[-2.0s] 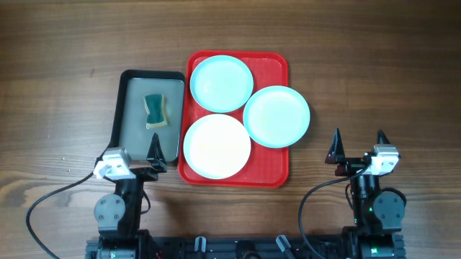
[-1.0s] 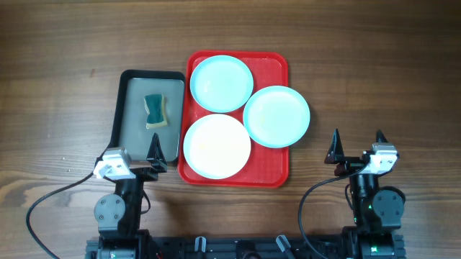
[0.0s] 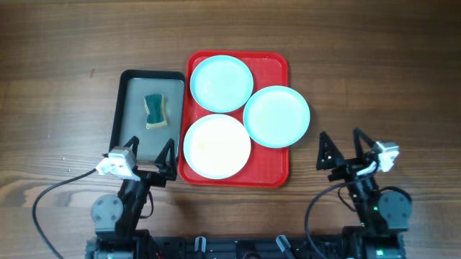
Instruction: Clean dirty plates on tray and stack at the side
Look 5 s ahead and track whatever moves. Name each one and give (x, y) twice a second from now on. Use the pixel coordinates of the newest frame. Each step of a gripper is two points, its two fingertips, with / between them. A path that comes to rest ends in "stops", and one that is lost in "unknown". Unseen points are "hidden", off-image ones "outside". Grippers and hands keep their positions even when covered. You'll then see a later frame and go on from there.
light blue plate: (277, 117) (277, 117) (277, 117) (277, 117) (277, 117) (277, 116) (278, 114) (280, 112) stops
robot's left gripper: (138, 138)/(170, 140) (109, 103)/(150, 94) (120, 84)/(131, 80) (123, 100)/(140, 93) (123, 101)/(141, 94) (124, 101)/(141, 94) (124, 101)/(140, 94) (128, 110)/(143, 104) (141, 108)/(159, 103) (145, 111)/(163, 106) (148, 112)/(162, 108)
robot's right gripper: (324, 132)/(355, 128) (331, 83)/(369, 86) (303, 90)/(316, 93) (253, 145)/(266, 144) (252, 139)/(262, 138) (250, 140)/(257, 140) (248, 143)/(248, 143) (253, 136)/(253, 136) stops

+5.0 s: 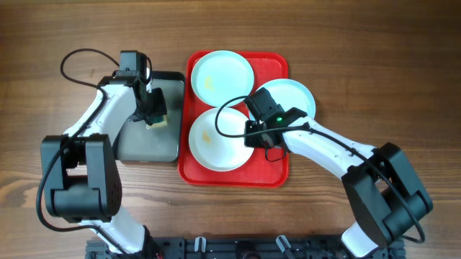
green and yellow sponge: (156, 111) (156, 112) (156, 112) (154, 109) (143, 90) (144, 90) (147, 95) (151, 100) (149, 97) stops
robot's left gripper: (148, 112)/(162, 108) (150, 110)/(162, 107) (152, 112)/(160, 110) (156, 112)/(156, 112) (142, 90)/(142, 90) (140, 93)/(140, 93) (143, 99)/(143, 99) (152, 101)/(152, 101) (147, 99)/(147, 99) stops

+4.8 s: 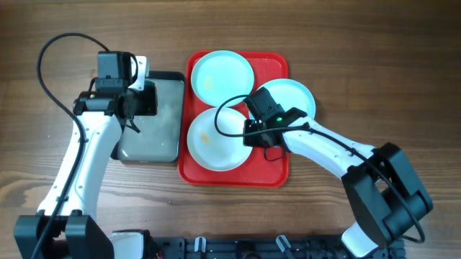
green and yellow sponge: (148, 96) (143, 97) (146, 102) (185, 113) (200, 129) (201, 134) (206, 136) (217, 138) (229, 139) (234, 132) (217, 133)
robot's left gripper: (147, 98)/(147, 98) (136, 98)/(136, 98) (143, 101)/(143, 101) (185, 112)/(185, 112) (201, 127)/(201, 127) (201, 132)/(202, 132) (209, 134)/(209, 134) (224, 142)/(224, 142) (233, 146)/(233, 146) (241, 133)/(241, 133) (218, 131)/(218, 131)

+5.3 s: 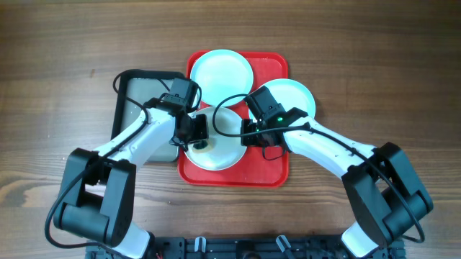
green and yellow sponge: (200, 137) (194, 140) (192, 138) (191, 135) (214, 137) (188, 102) (149, 94) (126, 100) (133, 102) (140, 105) (143, 109)
white plate: (215, 138) (215, 139) (215, 139) (215, 140) (215, 140) (215, 140) (215, 140) (210, 132) (193, 110) (177, 88) (162, 64)
robot's left gripper: (201, 136)/(202, 136) (197, 144)/(197, 144) (215, 141)/(215, 141) (193, 139)/(193, 139) (218, 140)/(218, 140) (204, 98)/(204, 98) (125, 97)/(125, 96) (120, 99)/(120, 99) (134, 100)/(134, 100) (140, 103)/(140, 103) (142, 110)/(142, 110)
robot's right gripper: (247, 136)/(248, 136) (248, 137)/(248, 137) (248, 137)/(248, 137) (248, 137)/(248, 137) (248, 137)/(248, 137) (245, 137)/(251, 137) (246, 138)/(250, 138) (250, 140)/(251, 140) (248, 107)/(248, 107) (217, 81)/(217, 81) (200, 59)/(200, 59)

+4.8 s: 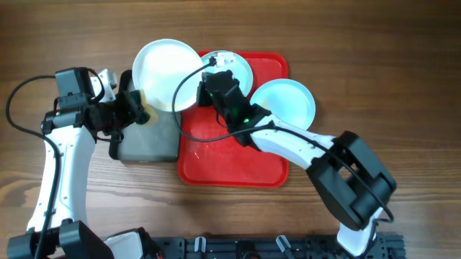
white plate: (168, 75) (149, 42) (135, 36) (144, 65) (199, 43) (312, 42) (337, 57) (335, 72) (334, 79) stops
robot's right gripper: (203, 72)/(203, 72) (185, 30)/(185, 30) (163, 26)/(163, 25) (164, 42)/(164, 41) (224, 33)/(224, 33) (360, 43)/(361, 43) (370, 77)/(371, 78) (367, 86)/(369, 87) (335, 66)/(360, 81) (335, 60)/(359, 75) (335, 60)/(359, 75)

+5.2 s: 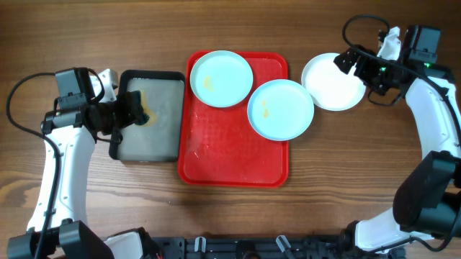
green and yellow sponge: (143, 109) (144, 109) (146, 109) (146, 109) (146, 109) (146, 109) (147, 109) (149, 109) (157, 111) (188, 118) (208, 140)
light blue plate: (280, 110) (280, 110) (280, 110) (280, 110) (278, 110) (257, 127) (241, 139) (234, 140) (228, 140) stops
robot's left gripper: (141, 108)/(141, 108) (142, 108)/(142, 108) (144, 108)/(144, 108) (145, 109)/(145, 109) (145, 109)/(145, 109) (145, 109)/(145, 109) (145, 109)/(145, 109) (145, 109)/(145, 109) (154, 109)/(154, 109) (188, 117)/(188, 117) (209, 138)/(209, 138)
robot's right gripper: (335, 60)/(359, 75) (335, 60)/(359, 75) (326, 77)/(332, 81) (307, 95)/(325, 97) (312, 109)/(313, 109) (286, 131)/(286, 131) (263, 135)/(264, 135) (260, 125)/(268, 124) (258, 133)/(260, 133) stops

